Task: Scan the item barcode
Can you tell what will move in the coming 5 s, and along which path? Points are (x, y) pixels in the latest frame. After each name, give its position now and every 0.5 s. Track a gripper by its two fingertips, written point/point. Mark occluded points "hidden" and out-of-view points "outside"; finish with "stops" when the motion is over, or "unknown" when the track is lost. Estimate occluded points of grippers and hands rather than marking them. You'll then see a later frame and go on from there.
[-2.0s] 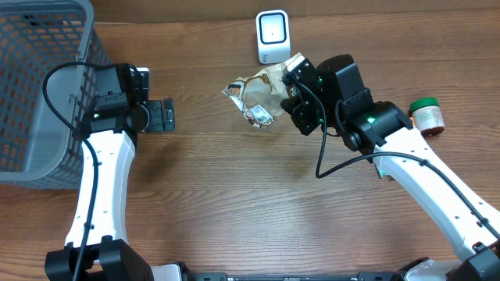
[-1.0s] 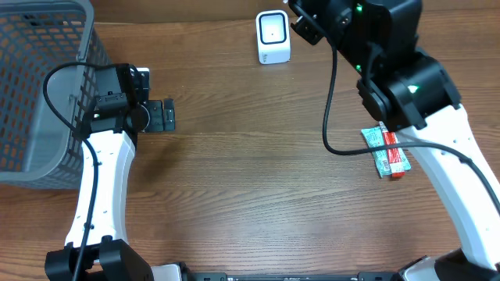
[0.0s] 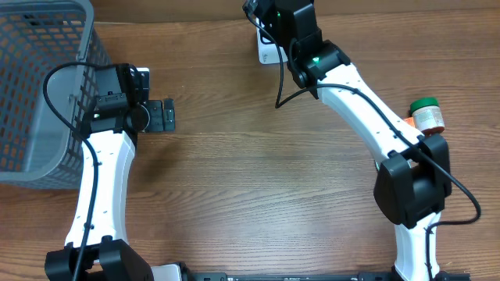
beige and brown snack pouch: hidden (262, 1) (262, 4) (262, 7) (256, 19) (255, 24) (257, 15) (270, 2) (292, 123) (294, 149) (292, 156)
robot's right gripper: (272, 1)/outside (278, 3)/outside (278, 2)/outside (275, 16)/(280, 9) (266, 36)/(270, 30) (268, 41)/(272, 35) (272, 26)/(278, 19) (295, 25)/(303, 17) (306, 129)/(312, 122) (305, 156)/(310, 149) (305, 153)/(312, 144)

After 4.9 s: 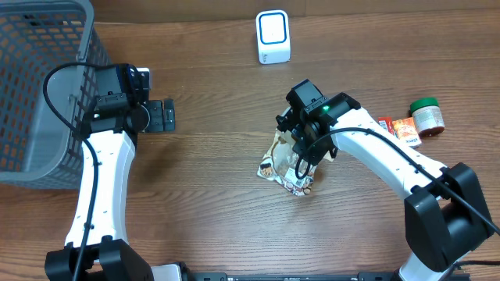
beige and brown snack pouch: (294, 156) (285, 155) (280, 160) (278, 161) (278, 161) (278, 161) (278, 161) (281, 159) (303, 155) (331, 144) (331, 144)
robot's right gripper: (307, 154)/(312, 148) (298, 152)/(313, 132) (288, 143)/(308, 117) (277, 144)/(296, 140) (271, 164)/(272, 165) (282, 166)/(282, 166) (282, 159)/(282, 159) (283, 162)/(283, 162) (311, 151)/(311, 151) (335, 135)/(335, 135) (313, 118)/(350, 116)

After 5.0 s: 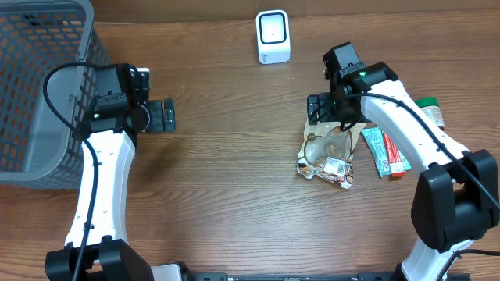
robot's right gripper: (313, 118)/(350, 116) (313, 118)/(350, 116) (313, 118)/(350, 116) (313, 118)/(350, 115) (324, 91)/(367, 89) (360, 89)/(411, 84) (440, 147)/outside (438, 180)/(493, 175) (426, 159)/(477, 149) (395, 156)/(440, 146) (373, 162)/(412, 157)

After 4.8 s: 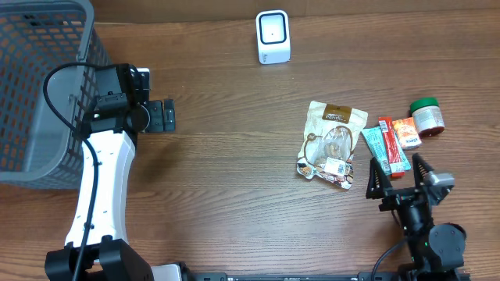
robot's left gripper: (128, 115)/(168, 113) (128, 114)/(168, 113) (128, 114)/(168, 113) (128, 114)/(168, 113) (128, 114)/(168, 113) (117, 107)/(160, 105) (82, 112)/(138, 107) (94, 169)/(153, 167) (98, 195)/(159, 194) (101, 167)/(169, 172) (115, 167)/(180, 172)

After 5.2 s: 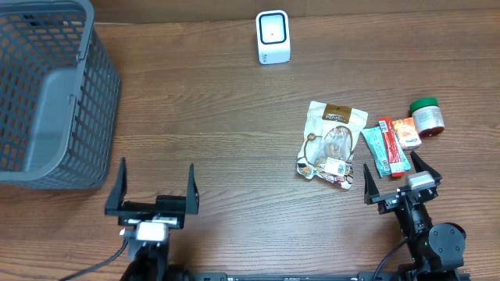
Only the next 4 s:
robot's left gripper: (129, 158)/(187, 164) (152, 153)/(198, 159) (150, 167)/(191, 164) stops

